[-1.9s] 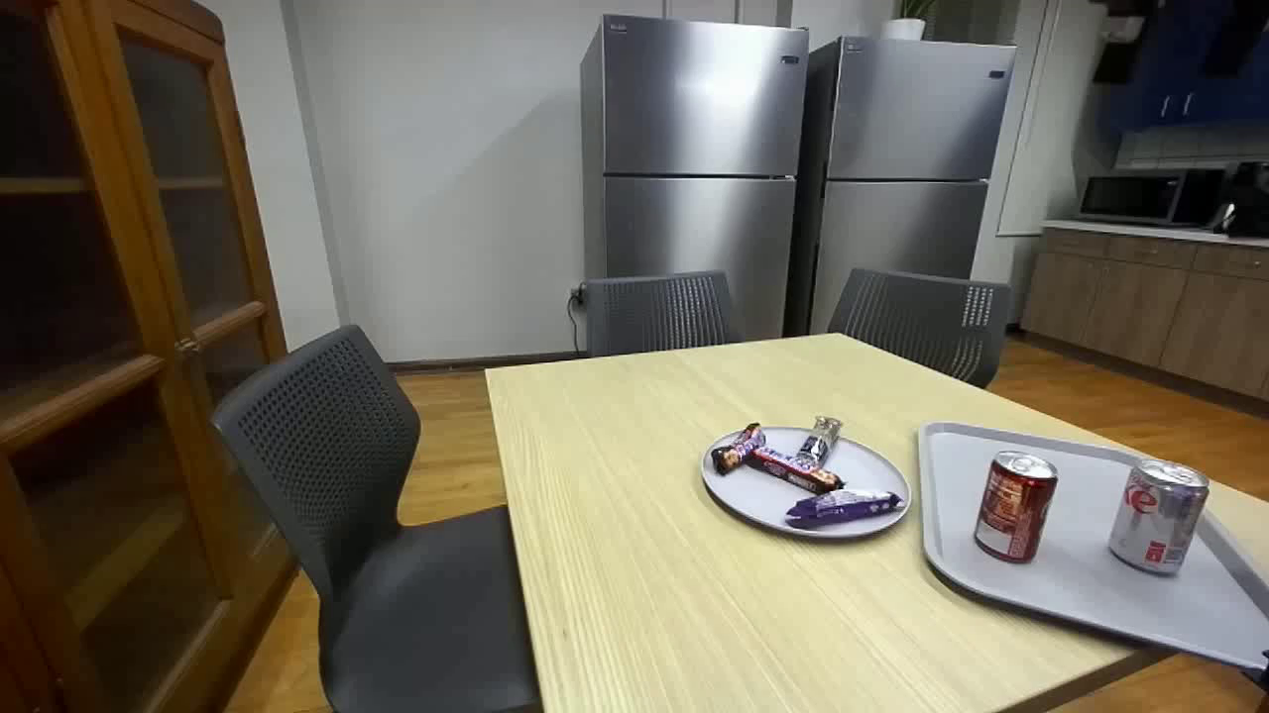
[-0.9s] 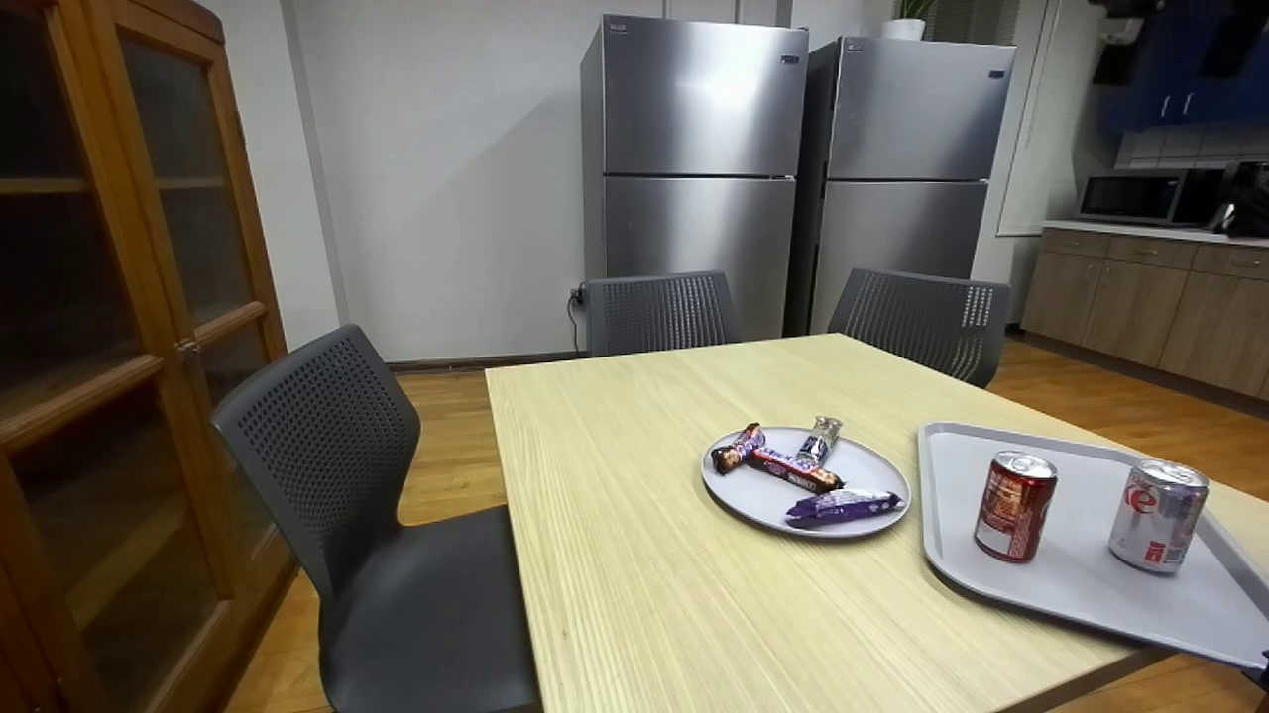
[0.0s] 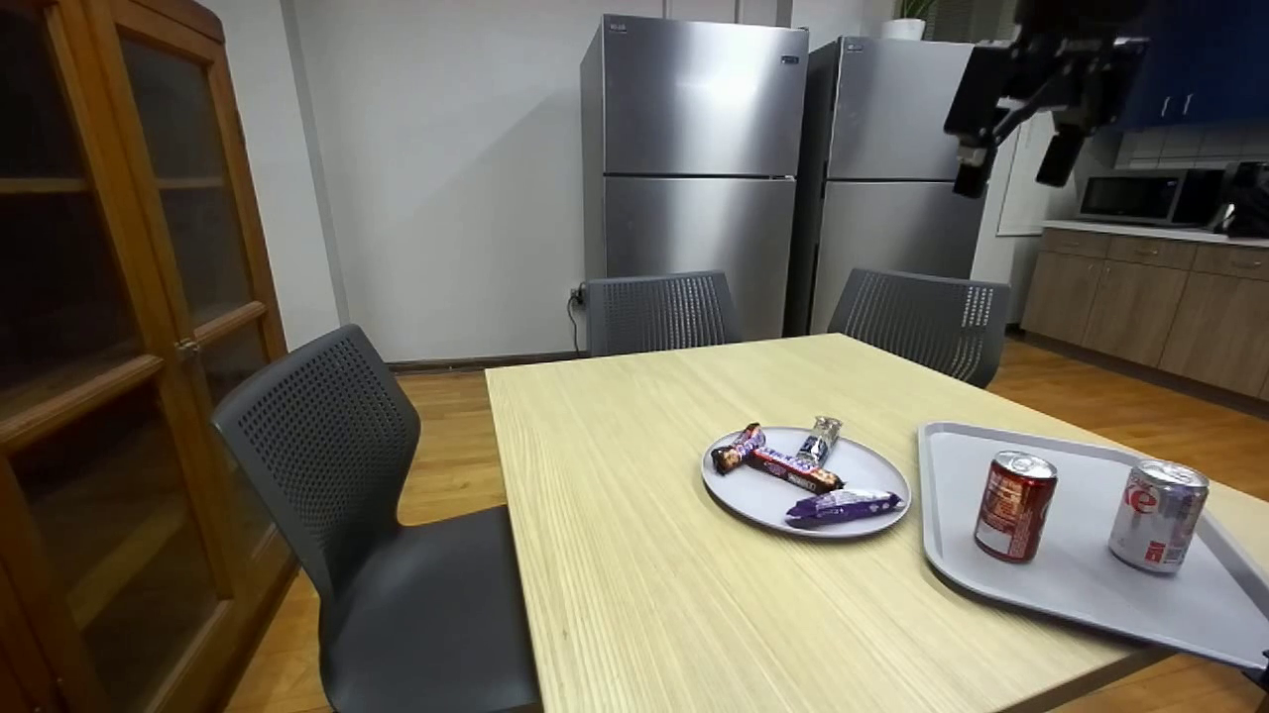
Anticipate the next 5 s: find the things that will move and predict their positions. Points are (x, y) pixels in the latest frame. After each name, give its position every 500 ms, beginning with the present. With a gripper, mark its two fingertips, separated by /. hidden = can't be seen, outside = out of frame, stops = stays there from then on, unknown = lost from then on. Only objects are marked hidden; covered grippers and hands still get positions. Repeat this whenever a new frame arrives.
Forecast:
gripper: (1043, 181)/(971, 195) (963, 253)/(901, 268) (925, 287)/(868, 303) (925, 288)/(869, 304) (910, 341)/(860, 361) (875, 379)/(837, 403) (838, 400)/(807, 425) (806, 417)/(776, 443) (793, 433)/(765, 460) (789, 443)/(760, 470) (790, 445)/(763, 472)

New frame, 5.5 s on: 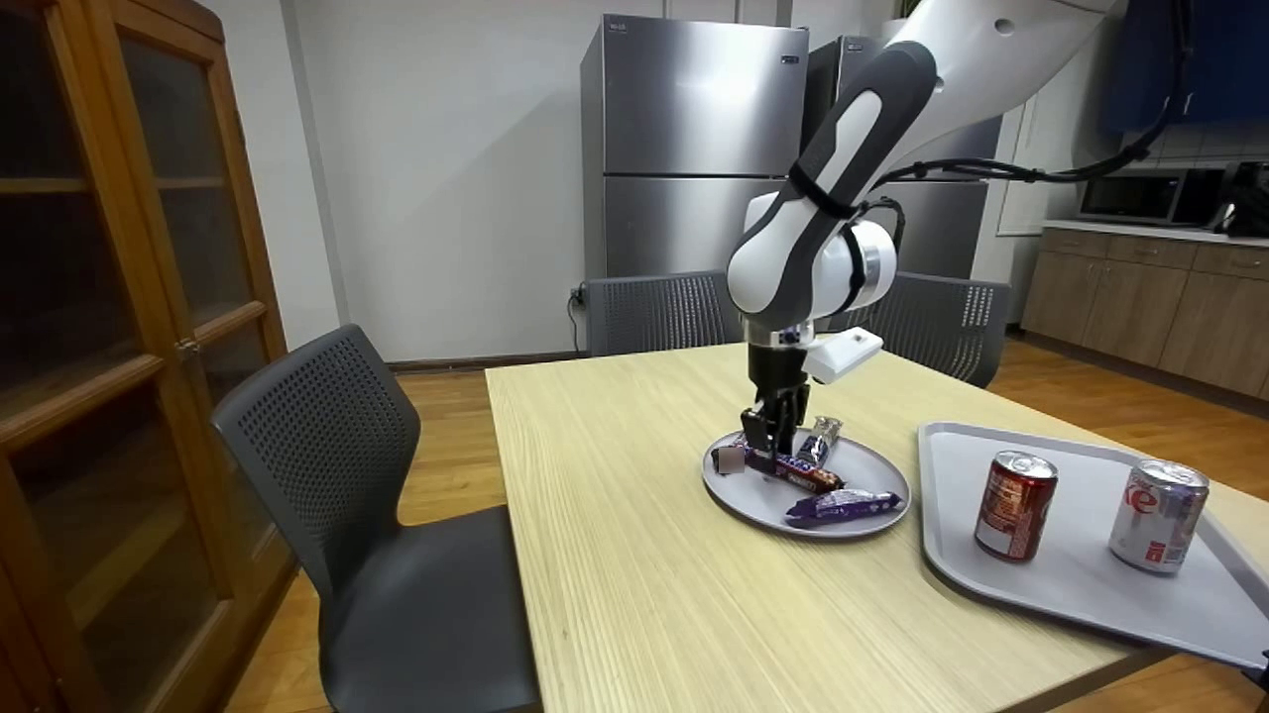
large brown Snickers bar: (793, 469) (796, 465) (811, 436) (803, 439) (790, 447) (747, 479) (703, 512) (680, 556) (672, 586) (670, 600) (670, 600)
gripper: (783, 458)/(769, 471) (779, 461)/(774, 466) (792, 430)/(787, 434) (794, 414)/(790, 418) (769, 440)/(764, 445) (722, 473)/(717, 479) (679, 501)/(673, 509) (653, 545)/(646, 554) (647, 573)/(640, 582) (652, 538)/(624, 575) (690, 454)/(649, 492)

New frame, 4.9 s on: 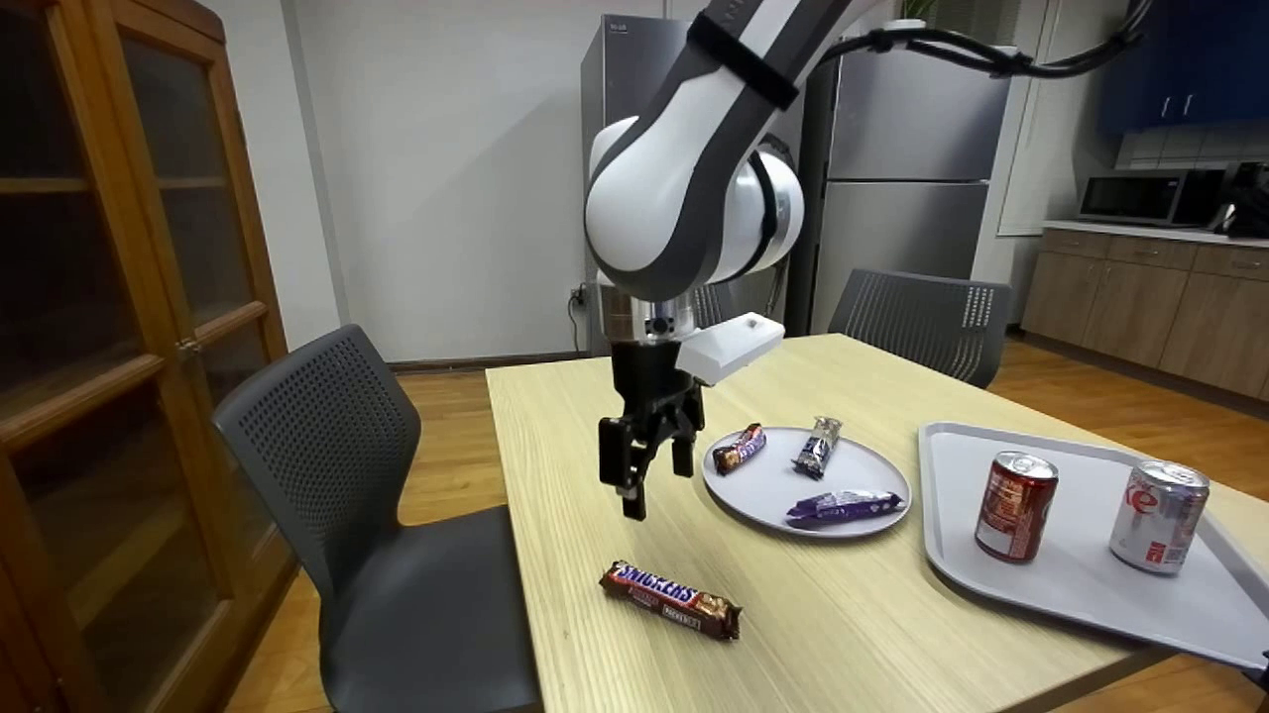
gripper: (678, 475)/(639, 516) (737, 414)/(689, 443) (807, 392)/(750, 411) (851, 387)/(788, 398) (856, 390)/(792, 398) (857, 394)/(793, 402) (852, 408)/(789, 413) (840, 425)/(781, 428) (835, 436)/(776, 439) (843, 441)/(784, 443) (834, 448)/(797, 450)

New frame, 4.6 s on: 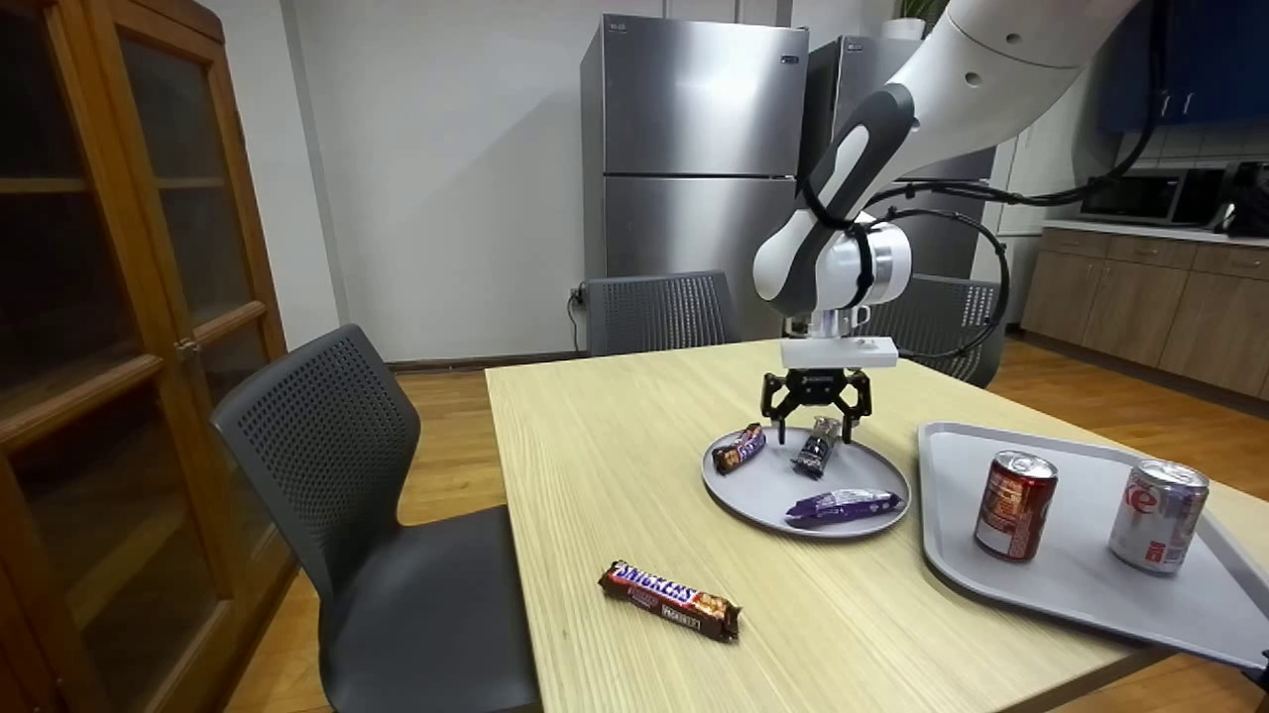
nut bar in clear and blue wrapper: (817, 448) (818, 449) (819, 450) (824, 421) (809, 414) (766, 438) (725, 467) (699, 495) (684, 520) (676, 539) (676, 539)
gripper: (844, 441)/(785, 443) (831, 450)/(800, 451) (825, 448)/(809, 449) (833, 427)/(816, 429) (815, 419)/(799, 422) (768, 438)/(751, 442) (722, 466)/(705, 472) (695, 497)/(677, 505) (685, 512)/(667, 520) (692, 496)/(643, 517) (705, 453)/(642, 478)

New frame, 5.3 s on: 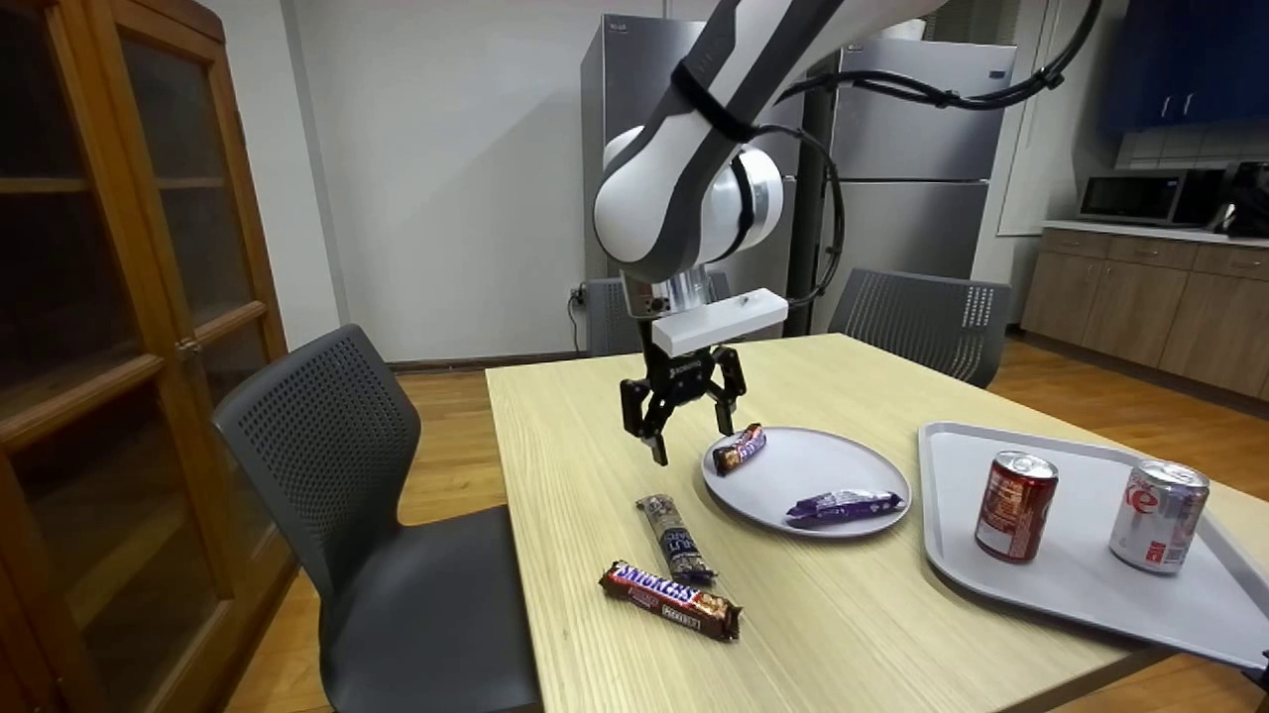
gripper: (722, 433)/(665, 462) (760, 419)/(711, 448) (798, 403)/(754, 429) (814, 398)/(770, 422) (813, 398)/(770, 423) (812, 409)/(761, 428) (791, 420)/(729, 426) (784, 427)/(721, 426) (783, 445)/(722, 442) stops

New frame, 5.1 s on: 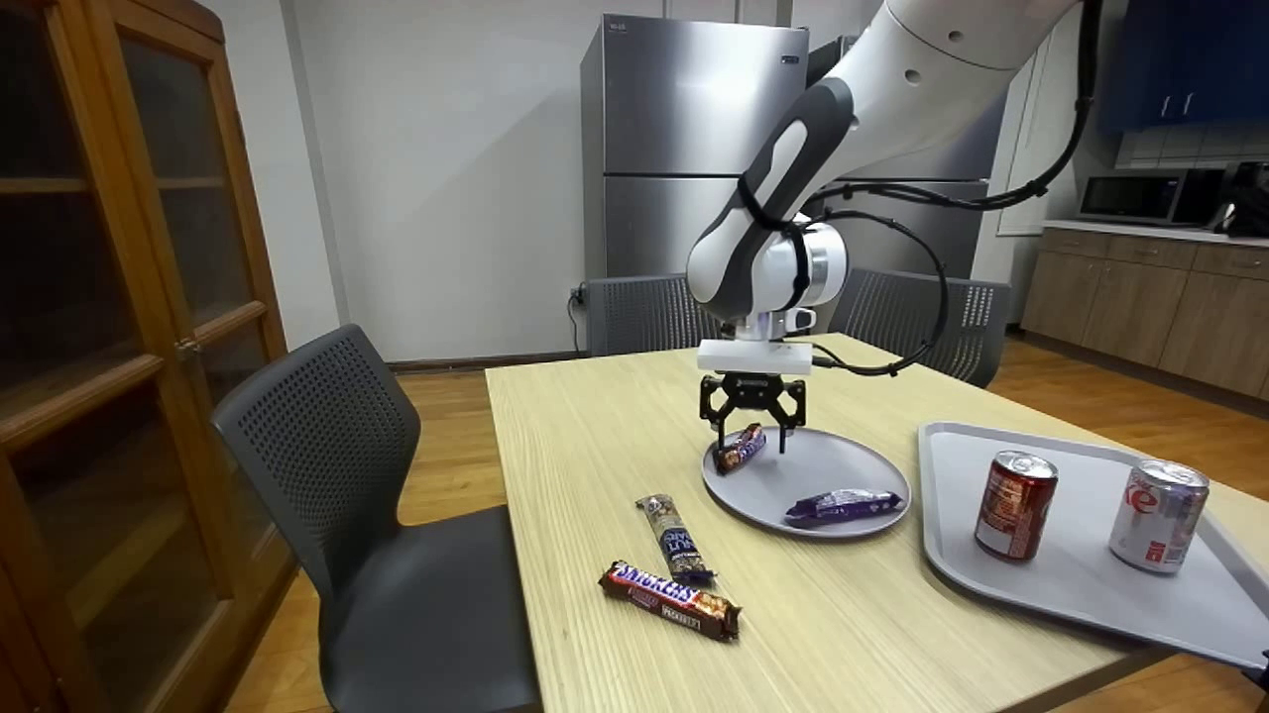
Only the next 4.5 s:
small brown Snickers bar: (740, 450) (745, 450) (746, 445) (748, 440) (746, 426) (733, 424) (750, 481) (767, 528) (779, 561) (779, 576)
gripper: (781, 450)/(724, 447) (762, 453)/(738, 452) (753, 445)/(742, 444) (756, 439)/(747, 439) (760, 417)/(751, 417) (741, 418)/(731, 420) (750, 476)/(740, 478) (775, 520)/(765, 524) (783, 550)/(772, 554) (779, 563)/(768, 567)

